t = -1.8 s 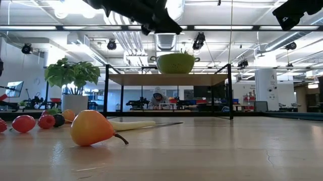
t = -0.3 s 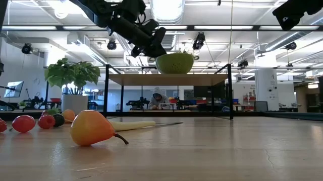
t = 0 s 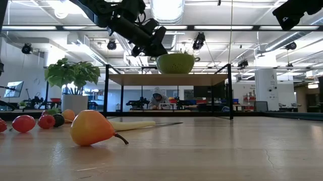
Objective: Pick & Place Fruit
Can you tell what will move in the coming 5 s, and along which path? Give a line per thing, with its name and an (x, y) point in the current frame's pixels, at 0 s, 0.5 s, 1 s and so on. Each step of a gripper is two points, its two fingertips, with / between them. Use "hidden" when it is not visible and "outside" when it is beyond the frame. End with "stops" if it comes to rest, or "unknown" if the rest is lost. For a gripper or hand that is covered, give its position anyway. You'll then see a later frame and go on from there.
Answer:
large orange-red pear: (92, 128) (92, 128) (92, 128) (92, 128) (92, 128) (92, 128) (92, 128) (92, 128) (93, 128) (102, 119) (141, 73)
robot's left gripper: (166, 57)/(168, 56) (165, 52)/(170, 50) (164, 5)/outside outside (131, 32)/(106, 20) (110, 93)/(61, 85) (105, 135)/(57, 140) (113, 136)/(72, 141) (113, 136)/(80, 141) (107, 137)/(88, 140) (160, 77)/(150, 83)

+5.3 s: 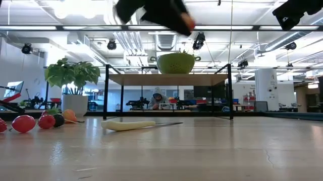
large orange-red pear: (185, 22) (188, 13) (171, 35) (166, 44) (166, 51) hidden hidden hidden hidden hidden hidden
robot's left gripper: (189, 25)/(188, 32) (192, 14)/(194, 15) (173, 36)/(177, 35) (167, 47)/(172, 46) (167, 52)/(171, 52) (166, 54)/(171, 54) (165, 41)/(169, 41) (145, 20)/(143, 17) (109, 28)/(100, 22) (79, 75)/(75, 74) (79, 102)/(76, 102)

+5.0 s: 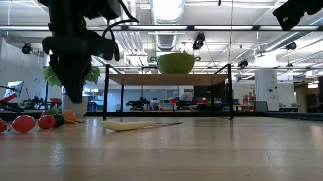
dark cherry: (58, 120) (58, 120) (58, 120) (60, 119) (110, 92) (160, 58) (185, 36) (176, 38) (174, 52) hidden hidden
robot's left gripper: (79, 102)/(76, 102) (72, 119)/(68, 123) (73, 122)/(72, 123) (73, 122)/(73, 122) (112, 99)/(112, 99) (184, 40)/(184, 40) (192, 25)/(192, 25) (179, 32)/(179, 32) (176, 46)/(176, 46) (177, 51)/(178, 51) (174, 52)/(177, 52)

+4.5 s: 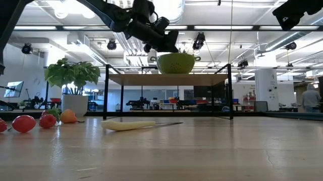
robot's left gripper: (177, 51)/(178, 51) (174, 52)/(177, 52) (163, 39)/(166, 37) (128, 39)/(126, 35) (99, 43)/(91, 38) (76, 61)/(68, 58) (61, 96)/(50, 97) (66, 105)/(59, 106) (63, 109)/(56, 111) (61, 110)/(59, 110) (62, 104)/(62, 104)

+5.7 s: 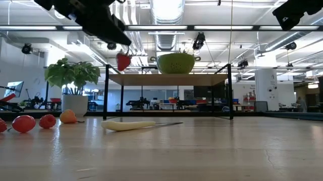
strawberry with green leaves: (123, 61) (153, 38) (177, 31) (184, 46) hidden hidden hidden hidden hidden hidden hidden
robot's left gripper: (129, 44)/(129, 44) (157, 20)/(157, 20) (178, 16)/(178, 16) (185, 38)/(185, 38) (181, 48)/(181, 48) (180, 47)/(182, 48) (175, 31)/(179, 30) (149, 29)/(146, 26) (107, 44)/(98, 41) (76, 76)/(61, 76) (61, 103)/(45, 105)

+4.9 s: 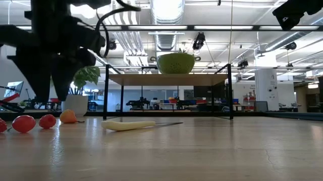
red raspberry: (47, 122) (47, 122) (47, 122) (47, 122) (47, 122) (47, 122) (91, 90) (146, 50) hidden hidden hidden
robot's left gripper: (62, 99)/(46, 101) (56, 114)/(41, 116) (59, 118)/(46, 120) (51, 128)/(37, 131) (50, 130)/(40, 132) (51, 130)/(40, 132) (114, 99)/(108, 101) (173, 37)/(171, 37) (178, 23)/(181, 22) (167, 44)/(171, 43) (164, 55)/(168, 55)

